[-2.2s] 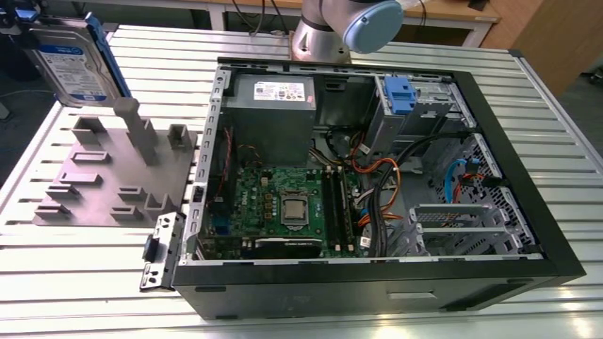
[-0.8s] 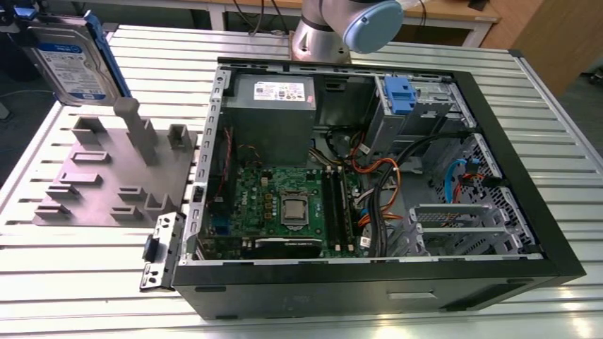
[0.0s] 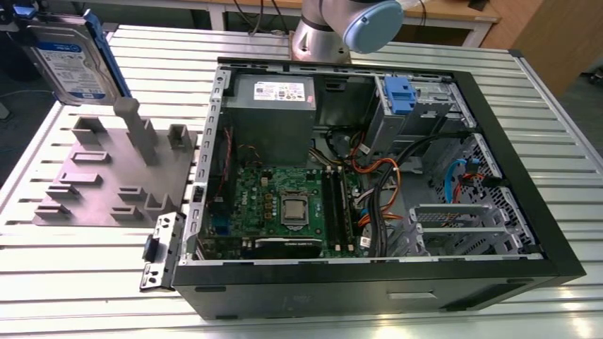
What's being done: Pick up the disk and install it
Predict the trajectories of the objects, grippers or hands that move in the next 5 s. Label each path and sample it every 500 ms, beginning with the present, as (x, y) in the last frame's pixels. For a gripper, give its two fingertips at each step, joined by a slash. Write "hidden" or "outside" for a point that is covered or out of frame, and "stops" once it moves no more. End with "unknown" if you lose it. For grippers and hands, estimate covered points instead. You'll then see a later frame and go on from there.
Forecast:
gripper: (44, 34)/(34, 45) (43, 33)/(33, 45) (43, 33)/(33, 44) (43, 32)/(33, 44) (43, 32)/(32, 43) (42, 31)/(32, 42) (42, 30)/(31, 41) (39, 26)/(29, 37) stops

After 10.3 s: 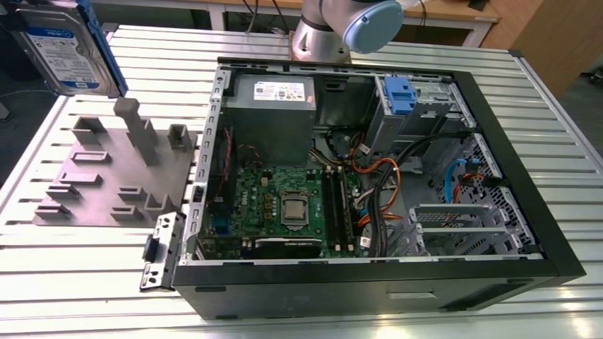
hard disk in blue caddy: (65, 46) (64, 46) (64, 45) (63, 43) (63, 43) (62, 41) (61, 39) (60, 37) stops
gripper: (35, 19)/(24, 30) (35, 18)/(24, 30) (34, 17)/(23, 28) (33, 16)/(22, 27) (33, 15)/(22, 26) (32, 14)/(21, 25) (30, 11)/(19, 22) (29, 8)/(17, 19) stops

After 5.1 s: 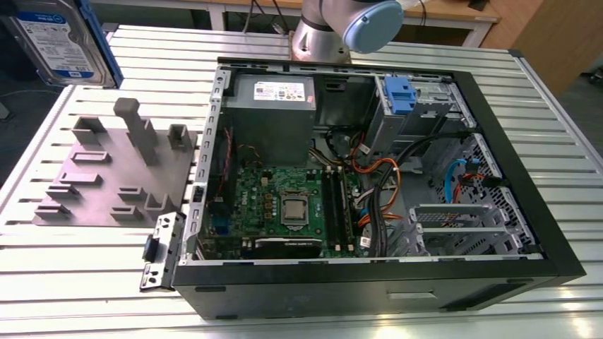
gripper: (26, 4)/(15, 15) (26, 4)/(14, 15) (25, 2)/(13, 13) (24, 0)/(12, 11) outside/(11, 10) outside/(11, 9) outside/(10, 9) stops

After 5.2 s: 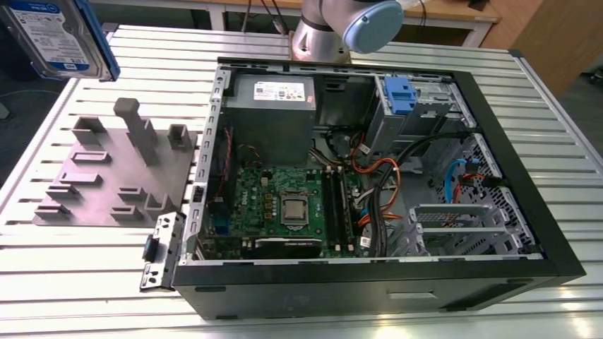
hard disk in blue caddy: (52, 24) (51, 22) (50, 20) (50, 19) (49, 17) (47, 15) (47, 13) (46, 12) stops
gripper: outside/(8, 5) outside/(7, 3) outside/(6, 1) outside outside outside outside outside outside stops

